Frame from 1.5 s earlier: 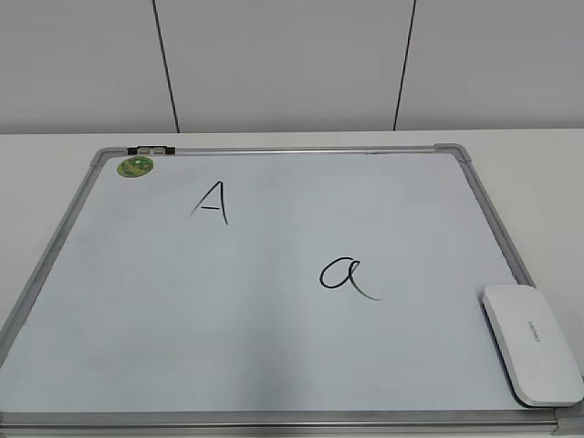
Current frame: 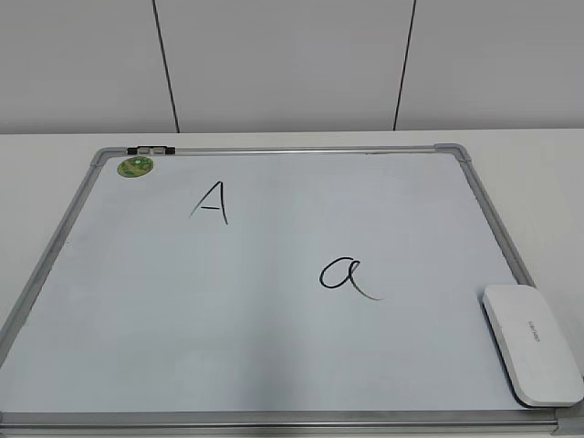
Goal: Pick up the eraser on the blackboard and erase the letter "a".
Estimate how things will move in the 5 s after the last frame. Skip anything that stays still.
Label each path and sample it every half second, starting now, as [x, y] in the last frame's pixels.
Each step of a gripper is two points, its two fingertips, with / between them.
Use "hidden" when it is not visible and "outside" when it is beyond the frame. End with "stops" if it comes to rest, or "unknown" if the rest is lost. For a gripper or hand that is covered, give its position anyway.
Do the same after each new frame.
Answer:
robot's left gripper: outside outside outside outside/[49, 184] [27, 211]/[70, 210] [52, 218]/[78, 216] [54, 230]/[78, 226] [61, 234]/[76, 231] [69, 234]/[72, 233] stops

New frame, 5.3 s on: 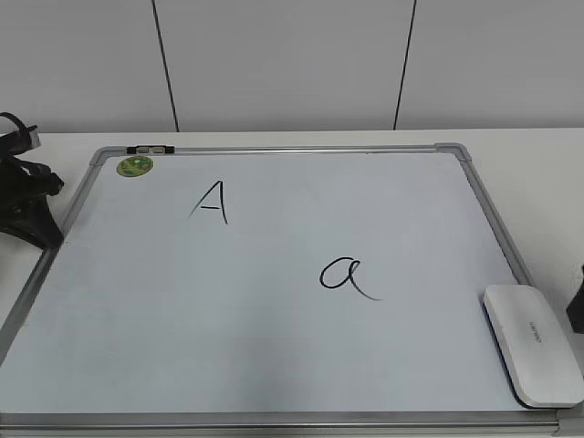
white eraser: [533, 346] [533, 346] [533, 346] [533, 346] [533, 346] [533, 346] [534, 346] [543, 335] [530, 242] [433, 247] [391, 260]
robot's right gripper: outside [545, 328]/outside [522, 326]/[581, 323] [513, 345]/[578, 339] [495, 337]/[557, 333] [498, 349]/[556, 346] [503, 350]/[553, 347] [510, 345]/[561, 342] [493, 241]/[543, 238] [398, 247]/[439, 236] [365, 262]/[401, 250]

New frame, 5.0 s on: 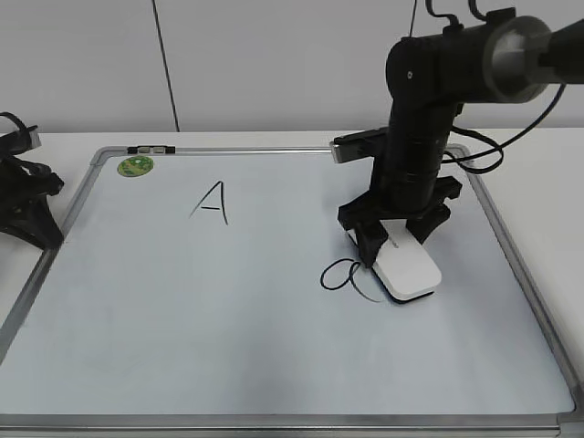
white eraser: [394, 259] [360, 273] [325, 287] [352, 266] [386, 245] [366, 253] [336, 271] [325, 279] [358, 260] [377, 217] [404, 155]
robot's right gripper: [366, 261]/[402, 249] [357, 271]/[391, 256] [296, 294]/[331, 276] [313, 277]/[345, 254] [358, 251]/[391, 234] [339, 255]/[374, 243] [297, 283]/[332, 266] [301, 286]/[333, 263] [336, 266]/[368, 246] [348, 238]/[382, 222] [358, 133]/[397, 118]

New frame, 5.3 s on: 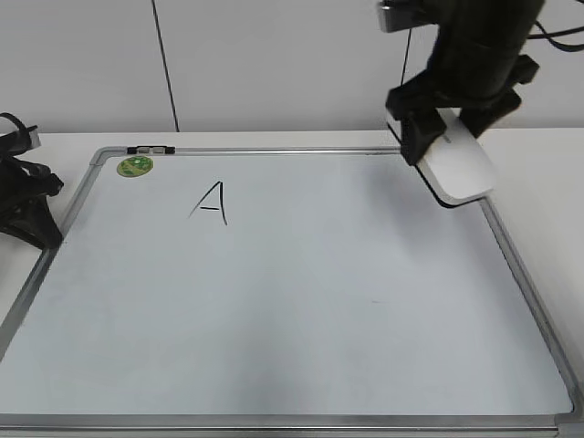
white eraser: [442, 153] [527, 202] [497, 221] [487, 230] stops
robot's left gripper: [68, 234]/[72, 233] [68, 234]/[72, 233] [68, 234]/[72, 233] [68, 234]/[72, 233] [65, 233]/[74, 232] [46, 172]/[82, 166] [8, 54]/[53, 52] outside outside outside outside
robot's right gripper: [411, 155]/[453, 141] [492, 201]/[539, 199] [466, 220]/[508, 219] [458, 232]/[499, 231] [455, 197]/[504, 196] [462, 115]/[509, 113] [517, 45]/[573, 42] outside outside [560, 230]/outside outside

